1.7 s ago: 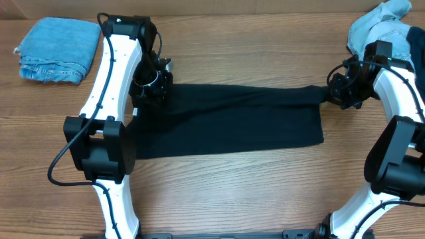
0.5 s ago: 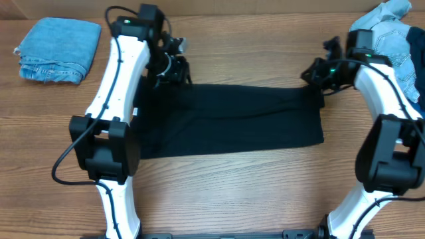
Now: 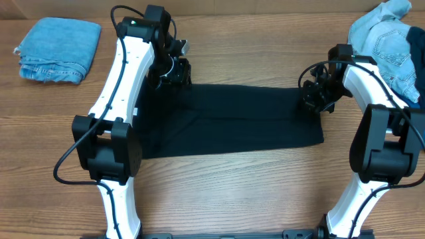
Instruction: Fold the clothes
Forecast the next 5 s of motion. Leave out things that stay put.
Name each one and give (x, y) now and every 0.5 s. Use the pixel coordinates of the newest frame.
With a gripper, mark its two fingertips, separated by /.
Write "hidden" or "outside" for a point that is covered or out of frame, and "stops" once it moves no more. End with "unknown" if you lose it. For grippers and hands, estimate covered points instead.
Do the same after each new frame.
robot's left gripper: (176, 87)/(190, 87) (174, 88)/(190, 88) (148, 94)/(167, 91) (141, 81)/(162, 78) (157, 99)/(174, 95) (160, 101)/(176, 100) (169, 111)/(182, 112) (179, 115)/(184, 116) (191, 126)/(199, 127) (197, 128)/(206, 129) (196, 114)/(207, 116)
robot's right gripper: (298, 109)/(298, 109) (304, 96)/(305, 97) (259, 97)/(266, 98) (188, 111)/(205, 106) (176, 118)/(193, 113) (250, 76)/(266, 82) (284, 67)/(299, 76) (284, 70)/(299, 79) stops

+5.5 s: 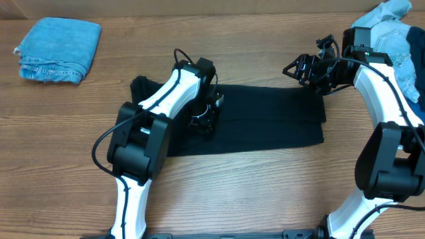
black shirt: (219, 119) (219, 119) (219, 119) (215, 118) (205, 113) stops
robot's left gripper: (202, 131)/(211, 133) (169, 79)/(189, 80) (161, 103)/(178, 102) (147, 103)/(164, 102) (132, 90)/(150, 86) (119, 81)/(149, 75) (117, 63)/(149, 55) (91, 37)/(131, 27) (83, 34)/(126, 24) (86, 34)/(129, 24) (88, 33)/(130, 24)
robot's right gripper: (283, 73)/(299, 82) (284, 78)/(301, 88) (283, 82)/(301, 92) (283, 83)/(301, 93) (283, 83)/(301, 93) (296, 80)/(316, 93) (307, 96)/(328, 113) (303, 107)/(323, 123) (292, 112)/(308, 125) (288, 111)/(299, 125) (283, 115)/(289, 123)

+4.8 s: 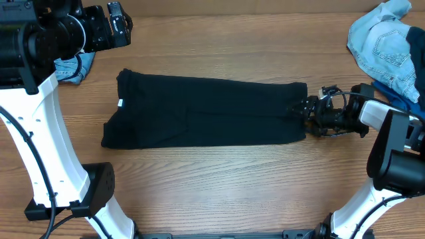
black shirt: (203, 112) (203, 112) (202, 112) (190, 112) (190, 112) (189, 112) (185, 111) (179, 111) (177, 111) stops
robot's right gripper: (286, 111)/(293, 123) (284, 117)/(289, 124) (281, 113)/(285, 115) (257, 119)/(261, 120) (260, 115)/(263, 116) (263, 112)/(264, 112) (239, 114)/(239, 114) (210, 110)/(210, 110) (201, 115)/(201, 115) (190, 115)/(199, 112) (186, 113)/(205, 110)

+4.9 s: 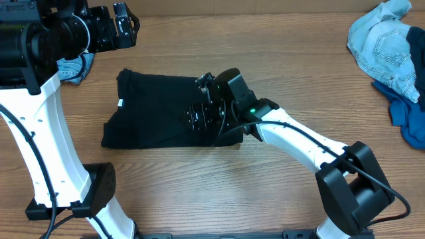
robot's right gripper: (181, 117)/(200, 112) (236, 94)/(246, 96) (224, 112)/(237, 115) (229, 112)/(237, 113) (214, 109)/(217, 109) (232, 104)/(244, 107) (228, 108)/(241, 110) (225, 113)/(230, 113) (210, 90)/(210, 90) (200, 75)/(213, 78) (255, 86)/(269, 96)

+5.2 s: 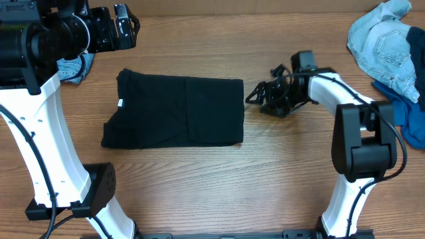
black shirt: (175, 111) (175, 111) (173, 110) (178, 110) (209, 108) (204, 108) (199, 109) (196, 109) (208, 108) (210, 108) (206, 108)
robot's left gripper: (95, 32)/(137, 25) (68, 33)/(117, 26) (8, 65)/(75, 54) (16, 57)/(80, 47) (19, 54)/(82, 44) (21, 53)/(84, 43) (24, 51)/(85, 41) (28, 50)/(89, 41) (28, 50)/(89, 41) (28, 49)/(88, 40) (27, 47)/(88, 38)
robot's right gripper: (246, 103)/(260, 112) (224, 115)/(236, 120) (225, 111)/(226, 112) (235, 111)/(235, 111) (263, 107)/(263, 107) (267, 84)/(267, 84) (221, 101)/(221, 101) (200, 104)/(200, 104) (235, 102)/(235, 102) (269, 97)/(269, 97) (206, 100)/(214, 98)

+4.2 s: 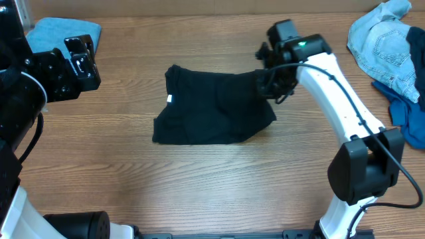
black shirt: (212, 108) (209, 108) (205, 108) (201, 109) stops
robot's left gripper: (28, 50)/(89, 41) (28, 49)/(88, 40) (28, 45)/(89, 36) (39, 43)/(97, 35) (50, 44)/(105, 36) (61, 51)/(113, 43) stops
robot's right gripper: (257, 97)/(258, 97) (264, 96)/(264, 96) (173, 128)/(199, 114) (198, 105)/(227, 95) (197, 93)/(223, 90) (183, 91)/(183, 91) (191, 101)/(194, 101) (193, 106)/(195, 105) (196, 124)/(199, 124) (195, 90)/(197, 90) (199, 97)/(201, 97)

